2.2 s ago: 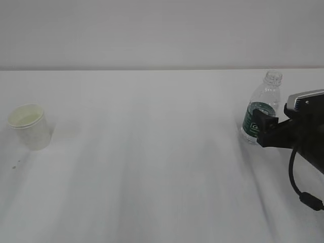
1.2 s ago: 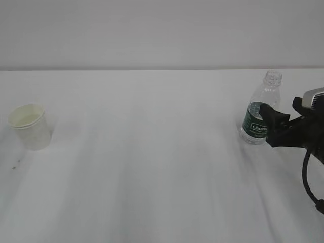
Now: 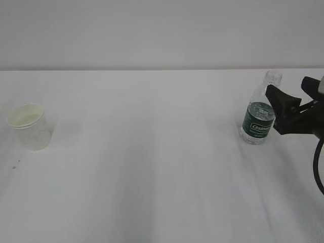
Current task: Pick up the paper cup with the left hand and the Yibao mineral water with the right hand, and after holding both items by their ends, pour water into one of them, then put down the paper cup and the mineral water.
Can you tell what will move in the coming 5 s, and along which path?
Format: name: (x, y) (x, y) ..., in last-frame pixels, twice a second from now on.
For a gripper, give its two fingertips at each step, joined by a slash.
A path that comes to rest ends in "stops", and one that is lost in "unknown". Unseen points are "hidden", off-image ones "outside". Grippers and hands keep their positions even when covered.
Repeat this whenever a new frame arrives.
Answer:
robot's right gripper: (271, 92)/(302, 84) (278, 86)/(310, 77) (282, 82)/(316, 73) (286, 77)/(320, 68) (296, 71)/outside (305, 68)/outside (306, 70)/outside outside outside outside outside

